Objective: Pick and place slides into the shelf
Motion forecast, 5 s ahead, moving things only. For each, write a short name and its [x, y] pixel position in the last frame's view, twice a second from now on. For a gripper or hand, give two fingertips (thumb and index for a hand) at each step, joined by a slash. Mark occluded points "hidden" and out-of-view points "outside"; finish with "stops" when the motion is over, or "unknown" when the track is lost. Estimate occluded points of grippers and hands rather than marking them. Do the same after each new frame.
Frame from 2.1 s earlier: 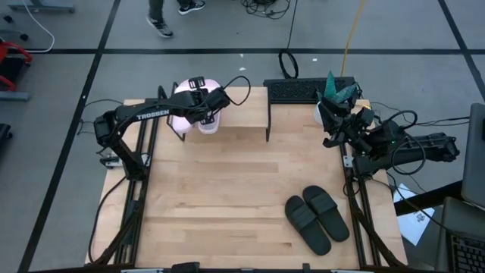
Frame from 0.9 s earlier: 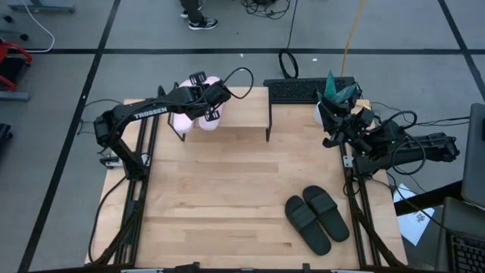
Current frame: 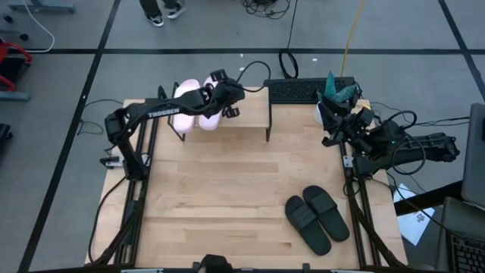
human hand: outside [204, 270]/[202, 260] [202, 266]/[193, 261] [197, 268]/[189, 262] outside outside outside outside outside outside outside
robot's left gripper: [233, 85]/[234, 89] [230, 82]/[232, 86] [223, 84]/[225, 88] [219, 81]/[220, 85] [230, 69]/[233, 73] [189, 75]/[193, 79] [191, 97]/[195, 100] [206, 114]/[210, 117] [211, 116]/[215, 119] stops
robot's right gripper: [320, 103]/[322, 97] [319, 102]/[322, 97] [319, 102]/[322, 97] [319, 102]/[322, 97] [319, 102]/[322, 97] [302, 130]/[304, 124] [312, 195]/[309, 191] [340, 226]/[338, 221] [335, 215]/[333, 209] [336, 214]/[334, 208] [330, 210]/[329, 203]

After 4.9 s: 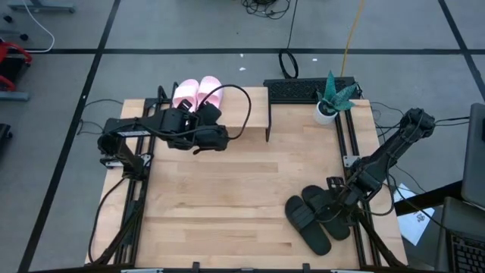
robot's right gripper: [331, 211]/[330, 204] [330, 210]/[329, 203] [331, 215]/[329, 208] [332, 217]/[330, 210] [331, 218]/[329, 211] [329, 214]/[328, 207] [328, 212]/[327, 205] [326, 210]/[325, 203] [327, 210]/[326, 203] [326, 206]/[325, 199] [325, 203]/[324, 196]

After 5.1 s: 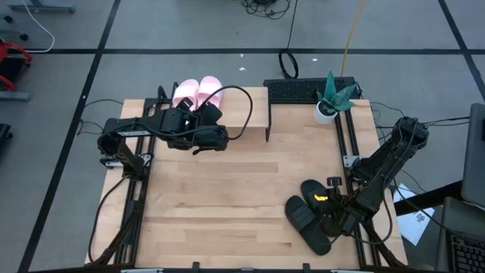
black slide: [322, 208] [321, 204] [321, 201] [321, 194] [323, 187] [308, 169] [283, 143] [261, 120] [254, 105] [250, 96] [252, 97]
robot's left gripper: [211, 114]/[215, 118] [211, 114]/[215, 117] [211, 111]/[214, 115] [211, 113]/[215, 117] [212, 113]/[215, 117] [210, 107]/[214, 111] [202, 88]/[206, 92] [179, 63]/[183, 66] [159, 49]/[163, 52] [168, 42]/[172, 45] [170, 41]/[174, 44]
robot's right gripper: [325, 203]/[324, 196] [325, 199]/[325, 193] [324, 197]/[324, 192] [323, 189]/[324, 187] [325, 179]/[325, 179] [314, 170]/[314, 170] [297, 139]/[297, 139] [265, 103]/[265, 103] [250, 90]/[250, 90] [251, 86]/[251, 86] [254, 86]/[254, 86]

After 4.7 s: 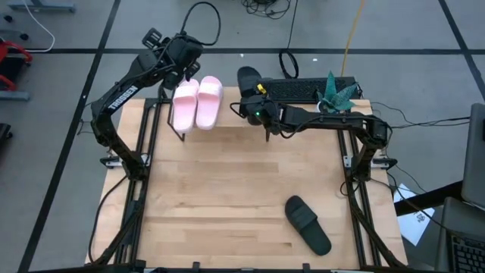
black slide: [252, 96] [252, 98] [252, 101] [254, 103] [255, 104] [256, 105] stops
robot's right gripper: [253, 87]/[253, 87] [254, 89]/[254, 89] [254, 91]/[254, 91] [258, 96]/[258, 96] [259, 95]/[259, 95] [259, 97]/[260, 93] [258, 98]/[260, 92] [255, 102]/[257, 94] [255, 103]/[257, 94] [255, 105]/[257, 92] [255, 101]/[257, 88]

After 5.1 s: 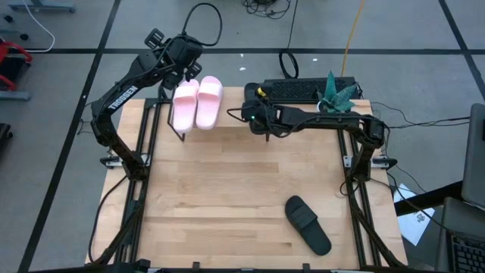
robot's left gripper: [174, 43]/[178, 46] [175, 43]/[179, 47] [176, 44]/[180, 47] [189, 69]/[193, 73] [233, 135]/[236, 141] [282, 201]/[283, 207] [304, 223]/[305, 229] [282, 201]/[285, 206] [240, 191]/[243, 194] [237, 189]/[240, 192] [235, 198]/[239, 201]
robot's right gripper: [255, 101]/[257, 88] [255, 104]/[255, 92] [252, 114]/[252, 103] [284, 111]/[289, 100] [318, 100]/[333, 86] [328, 89]/[347, 75] [330, 87]/[349, 73] [327, 97]/[345, 82] [345, 205]/[352, 181] [349, 264]/[343, 241] [327, 251]/[318, 236]

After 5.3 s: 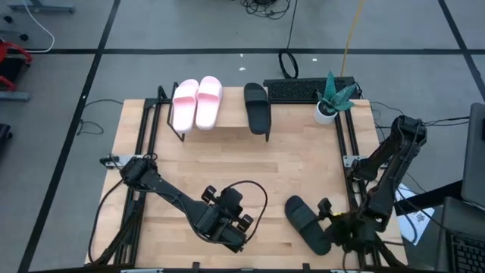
black slide: [308, 225] [308, 225] [308, 225] [309, 229] [290, 212] [260, 174] [233, 133] [221, 104] [228, 97] [229, 100] [230, 102]
robot's left gripper: [235, 197]/[239, 200] [236, 192]/[240, 195] [237, 192]/[240, 195] [232, 191]/[236, 194] [223, 171]/[227, 175] [198, 117]/[202, 121] [168, 84]/[173, 88] [150, 68]/[155, 71] [136, 60]/[142, 63] stops
robot's right gripper: [321, 240]/[313, 225] [314, 224]/[308, 211] [311, 220]/[308, 213] [307, 218]/[307, 218] [287, 203]/[287, 203] [261, 146]/[262, 146] [235, 110]/[235, 110] [235, 90]/[235, 90] [238, 82]/[238, 82] [237, 85]/[237, 85] [239, 90]/[239, 90]

